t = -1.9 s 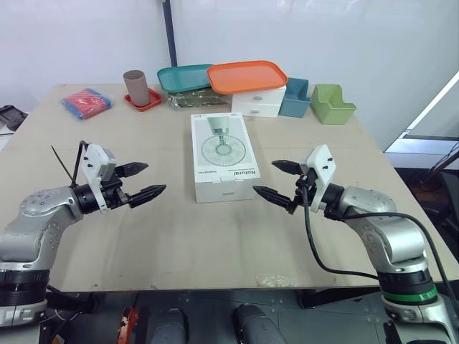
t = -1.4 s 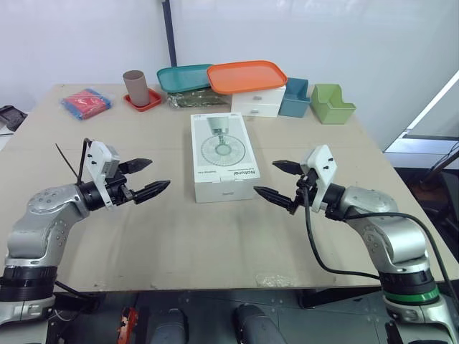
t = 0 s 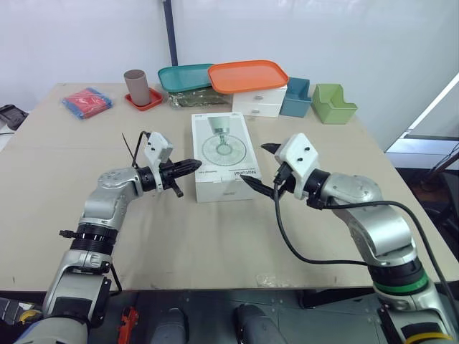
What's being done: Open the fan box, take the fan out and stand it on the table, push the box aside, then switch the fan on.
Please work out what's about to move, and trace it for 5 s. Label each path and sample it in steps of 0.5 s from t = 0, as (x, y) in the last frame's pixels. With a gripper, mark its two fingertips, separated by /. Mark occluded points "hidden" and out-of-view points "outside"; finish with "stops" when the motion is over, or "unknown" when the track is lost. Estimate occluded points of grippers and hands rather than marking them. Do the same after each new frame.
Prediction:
left gripper: (199, 162)/(202, 163) (201, 161)/(203, 162) (202, 161)/(204, 162) (202, 161)/(205, 163) (203, 161)/(205, 163) (203, 162)/(205, 163) (203, 162)/(205, 164) (204, 162)/(207, 163) (203, 161)/(206, 163) (197, 157)/(200, 159) (198, 137)/(201, 139)
right gripper: (261, 146)/(240, 176) (249, 151)/(231, 180) (245, 155)/(228, 184) (252, 158)/(235, 187) (259, 161)/(241, 190) (255, 173)/(239, 200) (256, 210)/(246, 241) (268, 191)/(251, 213) (263, 186)/(244, 211) (252, 165)/(236, 187) (247, 159)/(229, 176)

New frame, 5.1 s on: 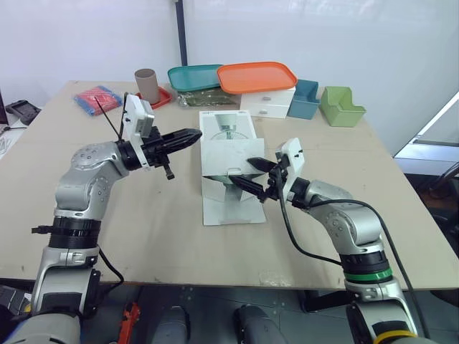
left gripper: (199, 131)/(202, 133) (205, 157)/(207, 159) (207, 157)/(209, 158) (209, 157)/(211, 159) (208, 158)/(210, 160) (205, 158)/(208, 160) (202, 159)/(205, 160) (200, 159)/(202, 160) (199, 158)/(201, 160) (200, 159)/(202, 161) (201, 162)/(203, 164)
right gripper: (247, 160)/(228, 176) (247, 162)/(229, 180) (241, 163)/(238, 166) (249, 176)/(248, 178) (257, 181)/(256, 183) (259, 180)/(258, 182) (262, 180)/(260, 182) (262, 180)/(261, 182) (258, 182)/(257, 184) (256, 177)/(254, 179) (256, 163)/(254, 165)

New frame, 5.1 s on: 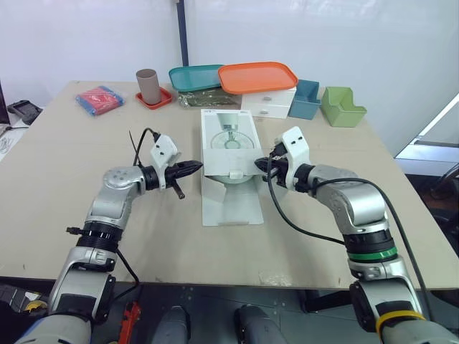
left gripper: (201, 163)/(203, 165) (223, 174)/(224, 177) (226, 181)/(228, 183) (218, 185)/(219, 187) (194, 188)/(196, 191) (205, 178)/(206, 180) (212, 170)/(214, 172) (216, 164)/(218, 167) (219, 161)/(221, 163) (218, 164)/(220, 167) (220, 168)/(222, 170)
right gripper: (256, 161)/(254, 163) (253, 161)/(252, 163) (252, 160)/(251, 162) (251, 159)/(250, 161) (251, 158)/(250, 160) (259, 156)/(258, 158) (257, 154)/(256, 156) (253, 153)/(251, 155) (249, 151)/(247, 153) (253, 150)/(251, 152) (265, 146)/(263, 148)

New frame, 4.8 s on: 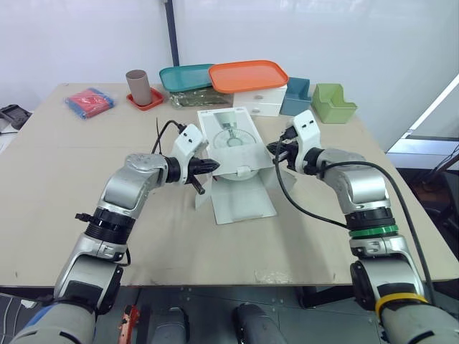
left gripper: (218, 163)/(220, 166) (223, 174)/(225, 176) (214, 199)/(217, 201) (209, 188)/(211, 191) (213, 188)/(216, 190) (218, 187)/(221, 188) (210, 178)/(213, 180) (216, 188)/(221, 191) (229, 196)/(248, 203) (234, 190)/(244, 192) (235, 184)/(241, 182)
right gripper: (268, 145)/(266, 147) (260, 148)/(259, 150) (257, 148)/(256, 150) (260, 148)/(258, 150) (260, 148)/(258, 150) (260, 149)/(259, 151) (260, 150)/(257, 153) (259, 151)/(257, 153) stops

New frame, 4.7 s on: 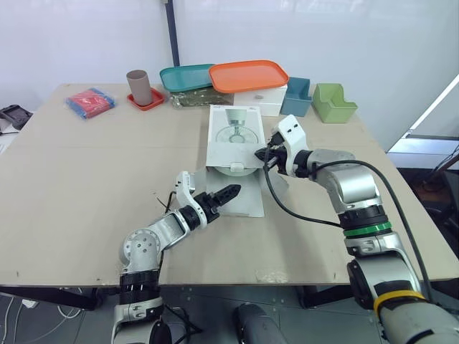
left gripper: (235, 187)/(241, 186) (236, 181)/(241, 180) (236, 176)/(240, 173) (236, 174)/(241, 173) (237, 174)/(242, 172) (239, 175)/(243, 173) (239, 175)/(242, 173) (238, 174)/(242, 172) (236, 172)/(239, 169) (234, 169)/(237, 166) (232, 172)/(236, 169)

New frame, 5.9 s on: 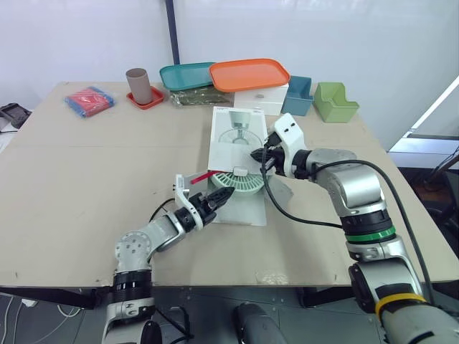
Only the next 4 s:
mint green desk fan: (238, 162) (238, 165) (237, 167) (235, 168) (234, 171) (234, 176) stops
left gripper: (231, 189)/(235, 188) (229, 193)/(232, 192) (227, 196)/(230, 196) (225, 198)/(228, 197) (224, 202)/(228, 202) (225, 210)/(229, 210) (222, 217)/(227, 217) (205, 217)/(210, 217) (195, 217)/(199, 217)
right gripper: (252, 153)/(250, 155) (250, 154)/(249, 156) (248, 154)/(246, 157) (245, 155)/(243, 157) (243, 156)/(241, 158) (242, 156)/(240, 158) (241, 155)/(239, 158) stops

